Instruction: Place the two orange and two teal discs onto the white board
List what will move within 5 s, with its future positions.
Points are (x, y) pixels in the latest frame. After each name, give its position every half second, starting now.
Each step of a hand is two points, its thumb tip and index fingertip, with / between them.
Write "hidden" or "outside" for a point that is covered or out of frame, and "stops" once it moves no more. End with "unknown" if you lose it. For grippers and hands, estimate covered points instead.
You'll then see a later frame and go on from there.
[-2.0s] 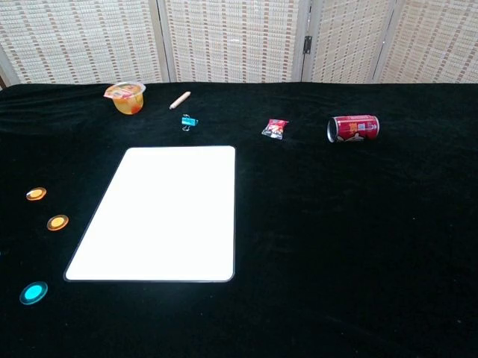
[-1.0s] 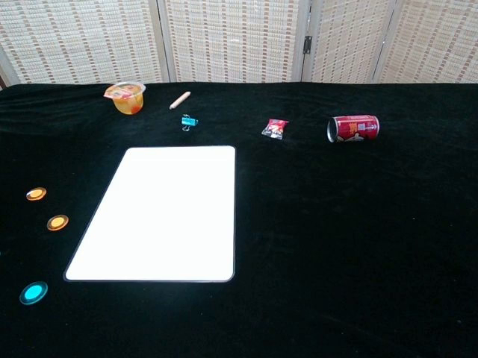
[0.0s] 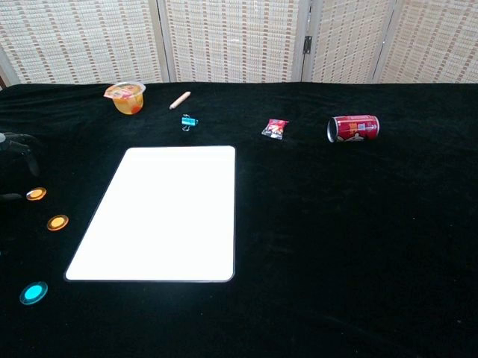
orange disc: (36, 194) (36, 194) (35, 196) (61, 179) (107, 173) (122, 179) stops
orange disc: (58, 222) (58, 222) (58, 222) (58, 222) (58, 222) (58, 222) (58, 222) (58, 222) (58, 222) (63, 215) (90, 181)
robot hand: (20, 196)/(37, 175) (31, 202)/(45, 183) (35, 204)/(45, 189) (62, 186)/(71, 173) (107, 181)/(117, 169) (105, 179)/(121, 162) (61, 210)/(81, 193) (51, 231)/(70, 215) (50, 232)/(68, 216) (57, 225)/(71, 210) (86, 190)/(99, 176)

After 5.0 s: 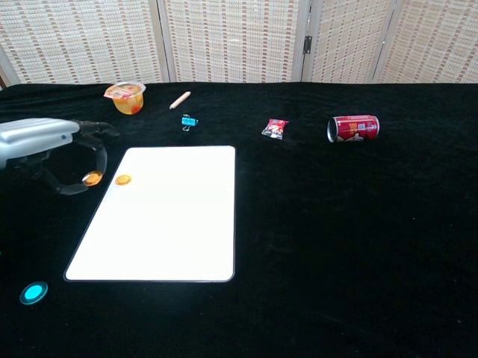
orange disc: (92, 178) (137, 172) (149, 175) (152, 181) stops
teal disc: hidden hidden hidden hidden hidden hidden hidden hidden (0, 254) (22, 229) (73, 202)
robot hand: (87, 187)/(101, 174) (132, 179)/(144, 168) (143, 181)/(156, 168) (131, 180)/(150, 165) (76, 192)/(95, 178) (10, 235)/(26, 218) (0, 260)/(0, 242) (0, 268)/(1, 250) (0, 267)/(3, 249) (19, 240)/(31, 225) (68, 212)/(85, 198)

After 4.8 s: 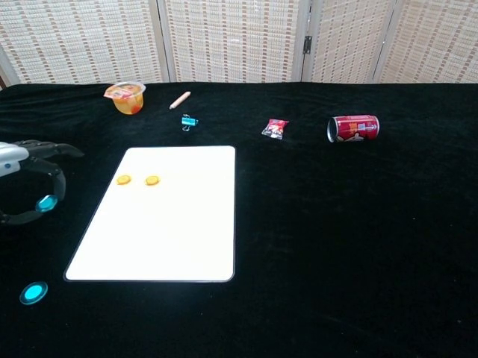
teal disc: (46, 204) (103, 200) (110, 210) (112, 214) stops
teal disc: (34, 293) (34, 293) (34, 293) (34, 293) (34, 293) (34, 293) (34, 293) (34, 293) (31, 295) (29, 272) (93, 214)
robot hand: (41, 213)/(58, 199) (99, 210)/(115, 198) (105, 219)/(122, 208) (85, 219)/(105, 202) (54, 230)/(80, 209) (0, 286)/(34, 263) (17, 303)/(56, 274) (19, 309)/(57, 280) (22, 309)/(48, 289) (21, 286)/(45, 268) (89, 226)/(108, 211)

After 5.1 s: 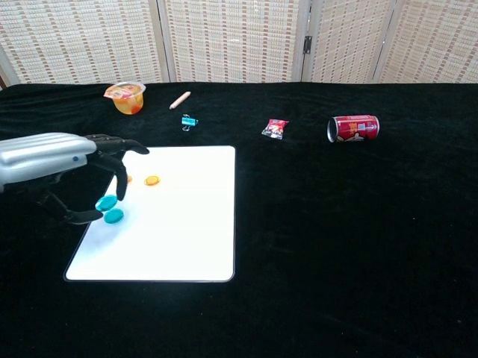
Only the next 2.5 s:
teal disc: (106, 203) (145, 209) (148, 216) stops
robot hand: (102, 214)/(120, 200) (141, 219)/(157, 207) (141, 222)/(156, 210) (119, 200)/(154, 161) (37, 155)/(66, 109) outside

